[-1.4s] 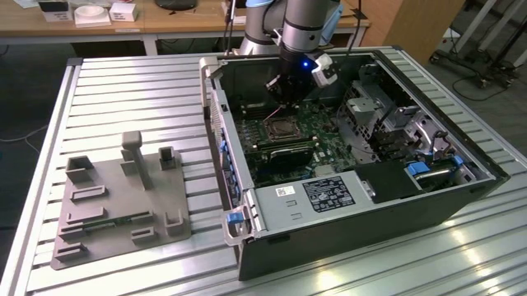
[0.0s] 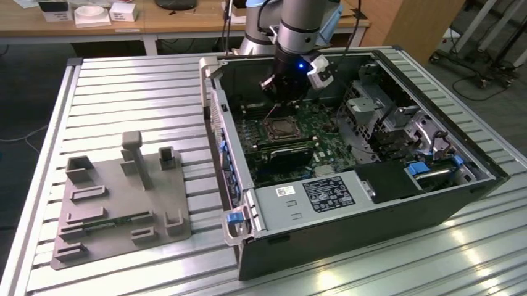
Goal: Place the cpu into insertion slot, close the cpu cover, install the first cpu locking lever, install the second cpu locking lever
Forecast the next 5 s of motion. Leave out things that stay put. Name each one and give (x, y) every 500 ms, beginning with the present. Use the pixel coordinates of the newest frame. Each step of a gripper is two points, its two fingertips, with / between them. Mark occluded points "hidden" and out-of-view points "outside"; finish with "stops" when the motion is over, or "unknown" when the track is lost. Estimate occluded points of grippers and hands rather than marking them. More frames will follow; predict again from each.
gripper: (280, 113)/(280, 113) (281, 113)/(280, 113) (282, 116)/(281, 116) (279, 117)/(279, 117) (275, 116)/(275, 117) (273, 116)/(272, 116) (271, 114)/(271, 114) (270, 111)/(270, 111) stops

